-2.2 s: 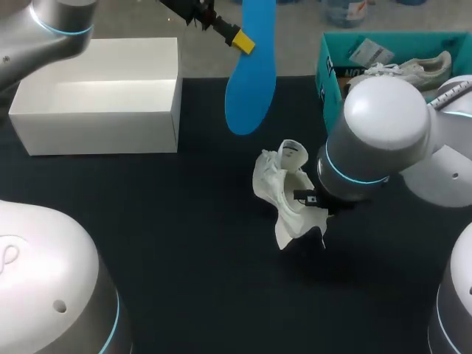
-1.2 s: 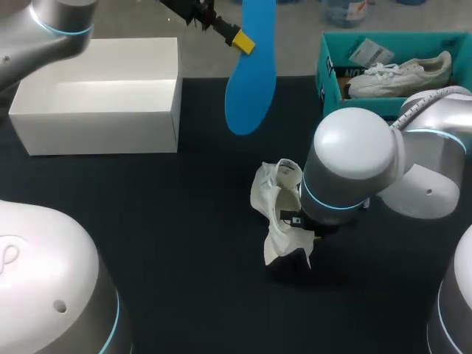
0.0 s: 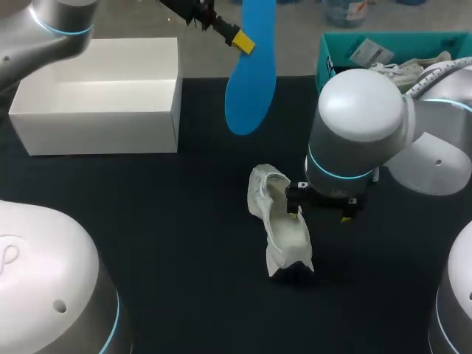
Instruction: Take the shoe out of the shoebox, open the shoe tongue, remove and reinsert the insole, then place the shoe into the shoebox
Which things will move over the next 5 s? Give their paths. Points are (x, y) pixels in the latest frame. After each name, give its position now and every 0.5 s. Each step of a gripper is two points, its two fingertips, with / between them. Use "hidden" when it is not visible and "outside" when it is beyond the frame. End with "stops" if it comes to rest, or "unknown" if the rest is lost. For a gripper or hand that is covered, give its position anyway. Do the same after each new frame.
robot's right gripper: (297, 215)/(339, 218) (299, 215)/(340, 218) (289, 207)/(329, 216) (290, 195)/(326, 211) (289, 183)/(321, 203) (288, 161)/(309, 185) (290, 156)/(304, 181) (290, 158)/(304, 183) (287, 152)/(296, 177) (277, 142)/(280, 172) (265, 135)/(267, 167)

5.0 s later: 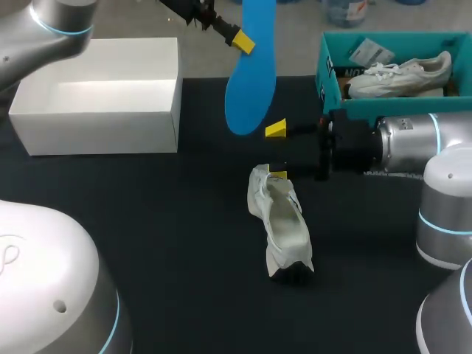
blue and black insole: (253, 64) (253, 64) (253, 64) (248, 60) (236, 65) (224, 90) (220, 100) (224, 94) (225, 87) (212, 110) (214, 123)
robot's left gripper: (251, 50)/(251, 50) (251, 50)/(251, 50) (251, 50)/(251, 50) (251, 50)/(251, 50) (223, 52)/(223, 52) (212, 89)/(211, 90) (216, 97)/(216, 98) (216, 96)/(216, 97) (217, 88)/(217, 90) (208, 112)/(207, 114) (211, 124)/(210, 126)

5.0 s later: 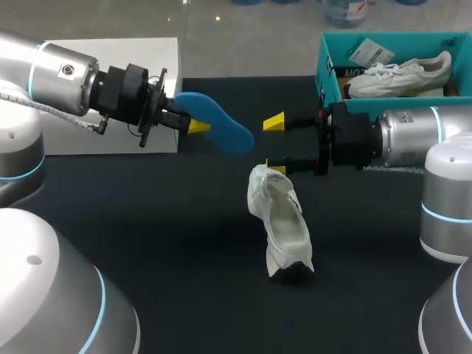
blue and black insole: (214, 123) (214, 126) (213, 136) (218, 153) (235, 166) (250, 167) (253, 164) (253, 165) (254, 170) stops
robot's left gripper: (211, 124)/(210, 126) (210, 124)/(210, 126) (210, 128)/(209, 130) (215, 154)/(214, 156) (232, 165)/(232, 167) (249, 168)/(249, 170) (246, 169)/(246, 171) (246, 171)/(245, 175) (236, 136)/(226, 171) (238, 102)/(218, 140) (243, 93)/(217, 130)
robot's right gripper: (263, 128)/(266, 162) (263, 128)/(266, 162) (263, 128)/(266, 162) (263, 128)/(266, 161) (263, 128)/(266, 161) (263, 132)/(265, 158) (264, 144)/(265, 147) stops

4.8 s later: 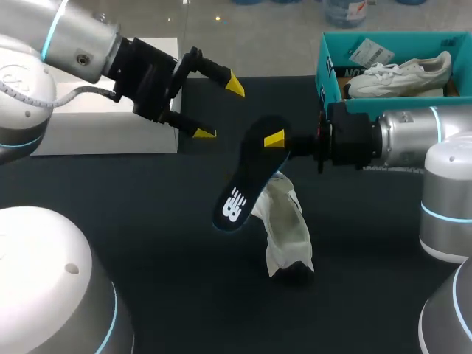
blue and black insole: (254, 171) (254, 172) (274, 185) (294, 198) (282, 190) stops
robot's left gripper: (242, 94)/(217, 131) (243, 93)/(217, 129) (243, 93)/(217, 130) (243, 93)/(217, 129) (243, 93)/(217, 130) (250, 91)/(218, 116) (264, 77)/(226, 93) (272, 90)/(228, 101) (275, 90)/(231, 105) stops
robot's right gripper: (264, 145)/(264, 146) (264, 145)/(264, 146) (271, 154)/(271, 156) (299, 167)/(299, 169) (284, 159)/(284, 161) stops

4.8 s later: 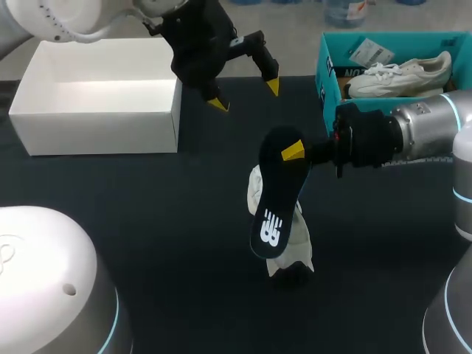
robot's left gripper: (274, 91)/(230, 106) (271, 77)/(230, 99) (237, 95)/(209, 127) (221, 113)/(207, 147) (220, 119)/(210, 154) (220, 120)/(211, 153) (222, 147)/(220, 176) (249, 158)/(245, 187) (266, 159)/(261, 188) (273, 169)/(271, 184) (275, 175)/(275, 177)

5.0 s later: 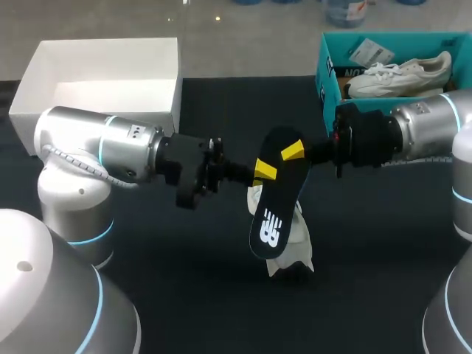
blue and black insole: (280, 190) (274, 189) (269, 188) (265, 186) (261, 188) (255, 191) (254, 192) (255, 196) (254, 201) (254, 204) (251, 203)
robot's left gripper: (275, 175)/(275, 177) (271, 172)/(271, 174) (263, 172)/(262, 174) (260, 171)/(260, 173) (256, 173)/(255, 175) (250, 176)/(250, 178) (248, 176)/(247, 178) (250, 180)/(250, 182) (249, 185)/(249, 187) (249, 188)/(249, 190) (246, 186)/(245, 188)
robot's right gripper: (282, 158)/(282, 160) (283, 155)/(284, 162) (303, 164)/(307, 183) (307, 172)/(324, 187) (309, 181)/(329, 193) (325, 206)/(343, 195) (339, 211)/(356, 195) (352, 214)/(368, 192) (380, 223)/(394, 194) (398, 219)/(412, 186) (405, 210)/(412, 174)

